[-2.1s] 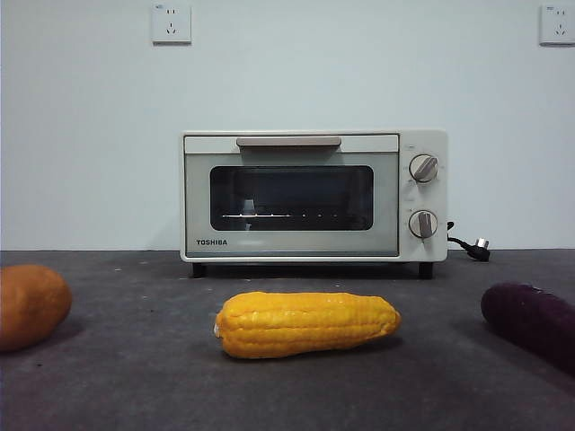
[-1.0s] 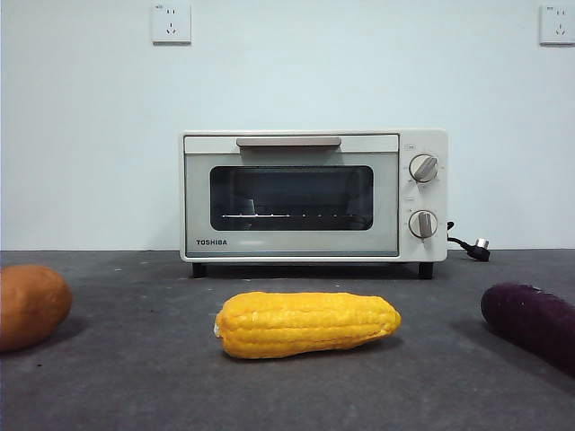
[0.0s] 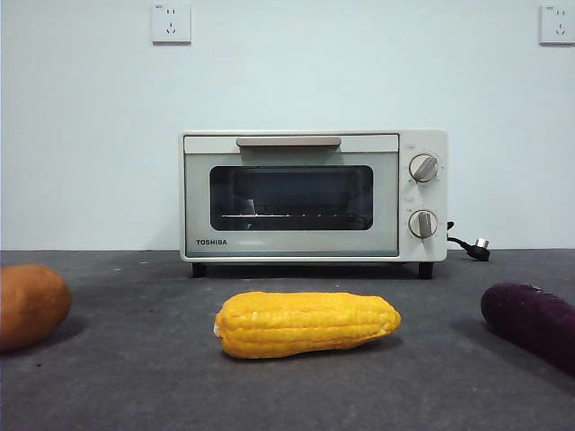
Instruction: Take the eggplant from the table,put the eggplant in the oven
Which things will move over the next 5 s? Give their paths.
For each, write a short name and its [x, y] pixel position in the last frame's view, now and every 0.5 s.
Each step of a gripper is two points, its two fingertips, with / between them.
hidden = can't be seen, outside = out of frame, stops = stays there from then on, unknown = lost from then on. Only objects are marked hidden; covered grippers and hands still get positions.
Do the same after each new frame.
oven door with glass window: [291, 195] [291, 195] [291, 195] [291, 195] [291, 195] [291, 195] [291, 195] [291, 195] [291, 196] [289, 239] [289, 263]
left gripper: outside outside [224, 45]/[228, 40] [258, 93]/[262, 89] [263, 131]/[267, 127] [266, 131]/[270, 127] [270, 134]/[274, 130] [288, 138]/[292, 134] [330, 143]/[333, 137] [396, 194]/[400, 188] [379, 150]/[384, 145]

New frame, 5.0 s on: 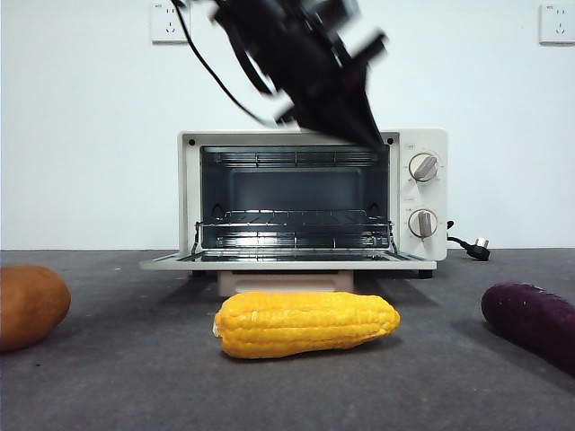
purple eggplant: [537, 325] [537, 325] [537, 325] [537, 325] [537, 325] [537, 325] [533, 327] [521, 268] [466, 149] [388, 112] [332, 148]
right gripper: outside outside outside outside outside [510, 227]/[570, 169] [548, 343]/[573, 324] [562, 303]/[573, 283] [497, 162]/[530, 161] [398, 111]/[439, 126] [325, 146]/[348, 166]

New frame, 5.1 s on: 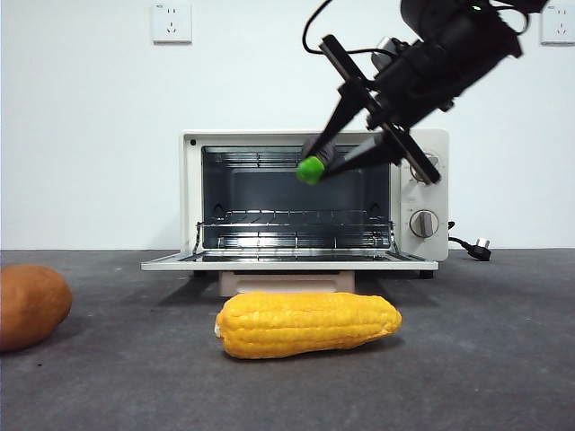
purple eggplant: [316, 158] [312, 192] [343, 185] [341, 205] stops
left gripper: outside outside outside outside outside outside outside outside [93, 75]/[98, 69] [120, 224]/[125, 219] [137, 283]/[142, 277]
right gripper: [305, 156]/[322, 177] [296, 193]/[311, 210] [320, 190]/[331, 207] [314, 169]/[339, 207] [342, 60]/[378, 93] outside outside outside outside outside outside

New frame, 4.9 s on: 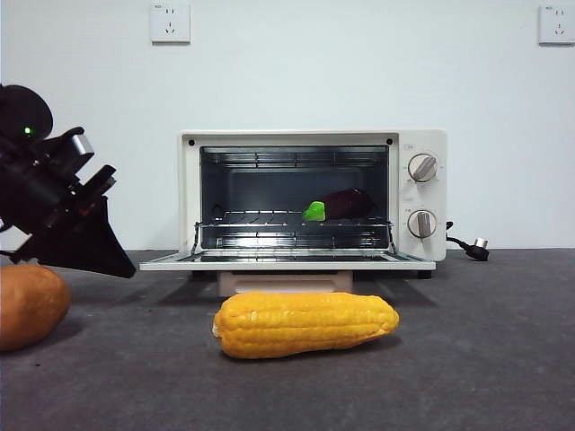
purple eggplant: [341, 205] [341, 204] [338, 203] [330, 202] stops
oven door with glass window: [289, 263] [290, 259] [291, 239] [291, 206] [292, 195] stops
left gripper: [130, 277]/[136, 271] [153, 283]/[158, 277] [174, 259]/[179, 252] [194, 192]/[197, 186] [206, 124]/[209, 119] outside outside outside outside outside outside

